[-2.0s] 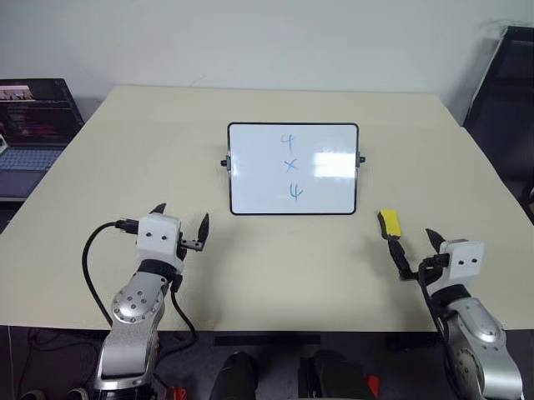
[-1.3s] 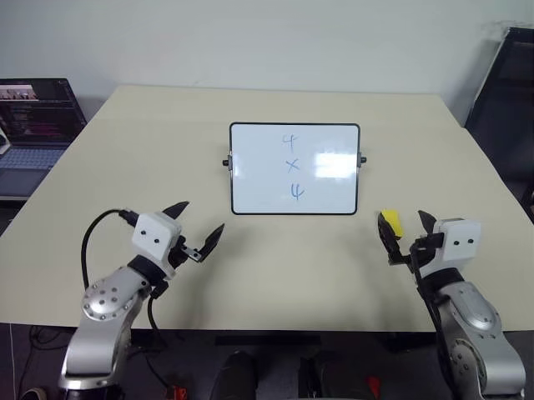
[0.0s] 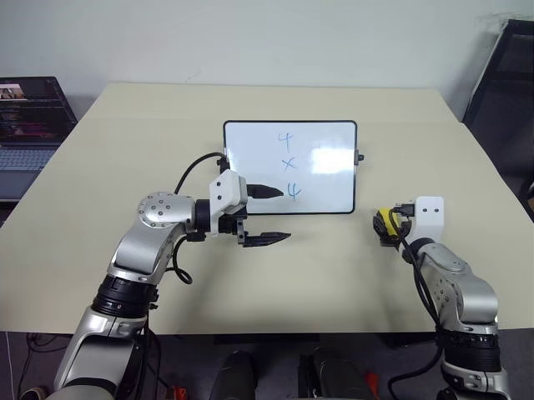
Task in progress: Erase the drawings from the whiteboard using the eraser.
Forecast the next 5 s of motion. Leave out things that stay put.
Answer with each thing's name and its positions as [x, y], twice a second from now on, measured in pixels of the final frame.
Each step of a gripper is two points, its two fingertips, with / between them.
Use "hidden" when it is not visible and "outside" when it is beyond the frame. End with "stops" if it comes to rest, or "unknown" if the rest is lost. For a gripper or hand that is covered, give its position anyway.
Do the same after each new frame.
yellow and black eraser: [389, 224] [391, 223] [386, 210] [326, 147] [288, 128] [293, 132] [299, 137] [280, 148] [269, 144] [275, 145] [295, 140]
left gripper: [284, 194]/[291, 235] [281, 195]/[289, 235] [260, 182]/[276, 216] [233, 162]/[260, 188] [235, 149]/[262, 175] [236, 150]/[264, 176] [238, 151]/[265, 177] [237, 154]/[264, 181] stops
right gripper: [374, 216]/[406, 213] [379, 213]/[400, 212] [369, 201]/[393, 202] [310, 145]/[333, 140] [275, 129]/[295, 122] [282, 135]/[301, 126] [290, 140]/[306, 130] [272, 152]/[288, 141] [260, 148]/[277, 138] [266, 149]/[283, 138] [285, 143]/[302, 133]

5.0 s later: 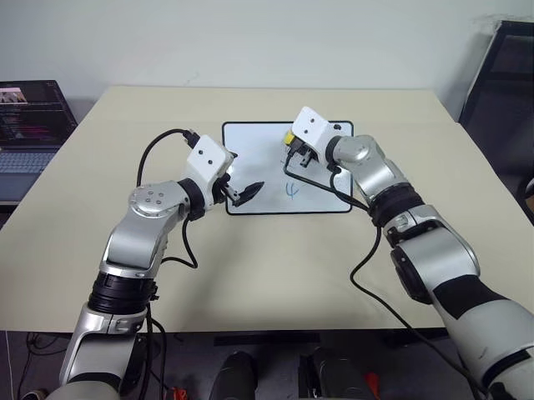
yellow and black eraser: [295, 140] [286, 148] [285, 148] [296, 150] [286, 149] [295, 149] [310, 141] [337, 179] [325, 175] [291, 144] [288, 157]
left gripper: [238, 155]/[264, 182] [237, 157]/[264, 184] [239, 158]/[265, 184] [238, 160]/[265, 185] [237, 161]/[264, 186] [237, 162]/[264, 187] [226, 162]/[254, 186] [201, 168]/[231, 184] [204, 172]/[232, 190] [218, 175]/[243, 199] [219, 183]/[242, 208]
right gripper: [285, 143]/[302, 133] [277, 152]/[294, 142] [276, 151]/[293, 141] [286, 153]/[304, 144] [277, 151]/[294, 141] [285, 151]/[302, 142] [294, 140]/[316, 133] [319, 175]/[343, 172] [308, 173]/[331, 168] [279, 146]/[299, 137] [279, 161]/[295, 150]

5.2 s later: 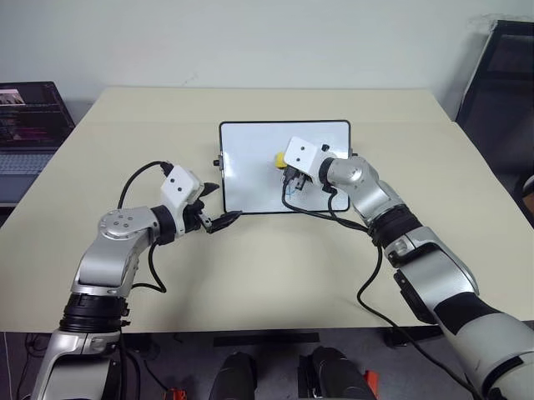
yellow and black eraser: [287, 162] [290, 163] [293, 157] [290, 163] [295, 157] [296, 162] [299, 173] [302, 186] [298, 190] stops
left gripper: [219, 186]/[242, 212] [222, 188]/[245, 213] [226, 188]/[249, 214] [228, 188]/[250, 214] [229, 188]/[252, 214] [225, 188]/[249, 212] [221, 188]/[246, 211] [220, 188]/[244, 212] [222, 189]/[245, 214] [226, 193]/[248, 220] [229, 198]/[250, 225]
right gripper: [279, 168]/[294, 155] [281, 168]/[297, 155] [284, 162]/[299, 150] [282, 169]/[297, 156] [286, 163]/[301, 150] [286, 166]/[303, 154] [287, 177]/[305, 165] [289, 189]/[308, 178] [286, 194]/[303, 181] [288, 195]/[302, 181] [290, 197]/[302, 182]

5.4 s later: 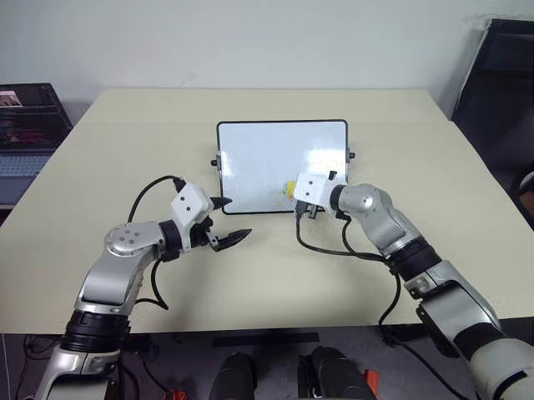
yellow and black eraser: [298, 191] [305, 198] [294, 179] [293, 181] [294, 189] [302, 182] [352, 202] [384, 218] [384, 222] stops
left gripper: [232, 201]/[252, 229] [228, 205]/[248, 234] [228, 205]/[248, 234] [229, 205]/[248, 234] [229, 205]/[249, 234] [234, 201]/[253, 230] [273, 194]/[286, 228] [312, 197]/[317, 236] [322, 202]/[325, 241] [276, 192]/[295, 219] [236, 193]/[267, 211]
right gripper: [291, 198]/[301, 182] [298, 205]/[307, 189] [288, 187]/[298, 171] [286, 188]/[297, 172] [287, 197]/[296, 181] [294, 188]/[306, 173] [340, 201]/[360, 196] [370, 211]/[393, 210] [370, 211]/[395, 208] [364, 201]/[399, 193] [367, 198]/[410, 188]

